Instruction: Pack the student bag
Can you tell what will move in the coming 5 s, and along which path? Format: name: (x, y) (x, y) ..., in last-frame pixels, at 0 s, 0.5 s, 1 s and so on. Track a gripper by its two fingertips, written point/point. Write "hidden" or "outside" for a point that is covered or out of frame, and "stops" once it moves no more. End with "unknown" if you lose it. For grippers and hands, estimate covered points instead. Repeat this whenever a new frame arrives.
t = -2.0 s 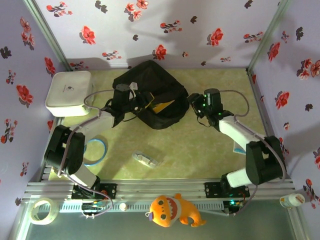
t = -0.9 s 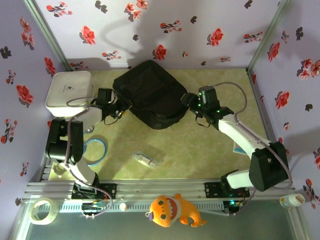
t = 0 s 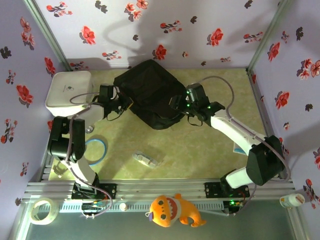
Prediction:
black backpack: (153, 94) (163, 94) stops
robot's left gripper: (133, 102)/(133, 102) (150, 101)/(150, 101) (151, 103)/(151, 103) (151, 103)/(151, 103) (151, 103)/(151, 103) (150, 102)/(150, 102) (149, 101)/(149, 101) (150, 102)/(150, 102) stops
robot's right gripper: (172, 103)/(180, 107) (161, 109)/(169, 111) (157, 110)/(166, 112) (160, 111)/(168, 112) (163, 110)/(166, 111) (173, 113)/(173, 113) (181, 113)/(181, 113) (185, 114)/(185, 114) (175, 113)/(175, 113) (185, 113)/(185, 113) (172, 113)/(172, 113)

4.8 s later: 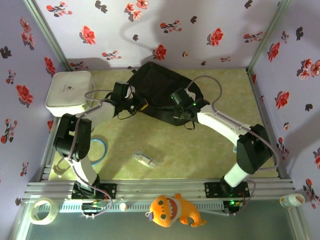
black backpack: (165, 94) (165, 94) (164, 94) (164, 93) (164, 93) (163, 93) (162, 93) (157, 91) (153, 91) stops
robot's left gripper: (147, 104)/(147, 104) (149, 103)/(149, 103) (147, 103)/(147, 103) (147, 103)/(147, 103) (148, 105)/(148, 105) (146, 105)/(146, 105) (146, 105)/(146, 105) (126, 103)/(132, 97) (135, 113)/(139, 105) (141, 115)/(144, 106) (143, 109)/(144, 107)
robot's right gripper: (182, 113)/(182, 113) (162, 113)/(162, 113) (170, 113)/(170, 113) (181, 114)/(181, 114) (186, 113)/(186, 113) (194, 114)/(194, 114) (196, 113)/(196, 113) (167, 114)/(167, 114) (155, 111)/(155, 111) (156, 112)/(156, 112) (159, 114)/(159, 114)

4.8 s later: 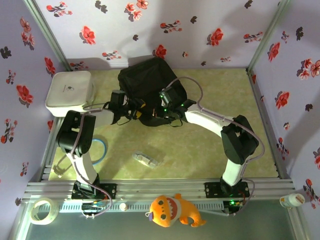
robot's left gripper: (142, 111)/(145, 104) (144, 108)/(144, 108) (144, 108)/(145, 108) (143, 109)/(144, 108) (144, 106)/(144, 106) (139, 108)/(139, 108) (131, 109)/(136, 104) (139, 114)/(139, 113) (139, 111)/(139, 111) stops
robot's right gripper: (156, 113)/(156, 113) (167, 116)/(167, 116) (174, 117)/(174, 117) (188, 117)/(188, 117) (177, 114)/(182, 116) (182, 102)/(189, 105) (177, 103)/(183, 106) (174, 107)/(181, 110) (155, 121)/(162, 121) (153, 127)/(159, 126) (154, 124)/(156, 124)

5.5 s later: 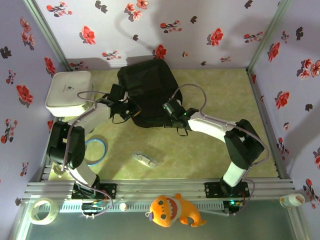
black backpack: (150, 93) (150, 93) (165, 95) stops
robot's left gripper: (139, 111)/(139, 111) (141, 112)/(141, 112) (143, 105)/(144, 104) (127, 111)/(134, 104) (137, 116)/(140, 113) (138, 113)/(138, 113) (138, 113)/(139, 113) (134, 112)/(140, 109) (154, 108)/(162, 110) (159, 112)/(167, 114) (163, 115)/(169, 117)
robot's right gripper: (171, 120)/(171, 120) (178, 121)/(178, 121) (167, 131)/(167, 131) (150, 124)/(150, 124) (151, 124)/(151, 124) (170, 123)/(170, 123) (181, 118)/(181, 118) (183, 117)/(183, 117) (182, 117)/(182, 117) (185, 117)/(185, 117) (185, 116)/(185, 116)

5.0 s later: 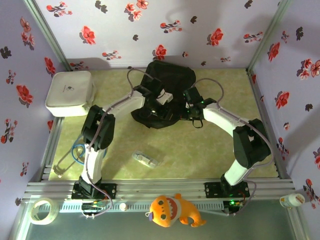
black backpack: (165, 94) (165, 94) (163, 96) (165, 99) (168, 102) (170, 106) (170, 107) (168, 109) stops
robot's left gripper: (163, 115)/(169, 117) (167, 117)/(167, 117) (165, 119)/(165, 119) (176, 125)/(177, 126) (165, 107)/(174, 108) (168, 96)/(177, 97) (173, 96)/(181, 97) (177, 98)/(184, 99) (178, 101)/(183, 102) (178, 100)/(180, 101) (176, 99)/(179, 100)
robot's right gripper: (185, 116)/(185, 116) (186, 113)/(186, 113) (190, 109)/(190, 109) (198, 112)/(198, 112) (198, 101)/(207, 105) (198, 93)/(206, 98) (192, 94)/(195, 96) (193, 100)/(193, 101) stops

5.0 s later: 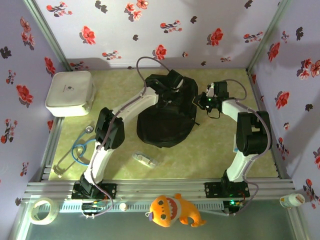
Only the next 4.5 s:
robot's left gripper: (176, 99)/(179, 100) (182, 99)/(186, 101) (181, 102)/(183, 103) (178, 103)/(182, 105) (178, 104)/(178, 104) (178, 100)/(178, 100) (173, 98)/(173, 98) (147, 100)/(147, 100) (147, 103)/(149, 103) (114, 100)/(126, 96)
robot's right gripper: (193, 102)/(194, 102) (193, 102)/(194, 103) (193, 103)/(194, 103) (193, 103)/(194, 103) (193, 103)/(193, 103) (194, 104)/(194, 104) (194, 104)/(194, 104) (197, 101)/(197, 102) (192, 84)/(198, 87) (176, 101)/(190, 101)

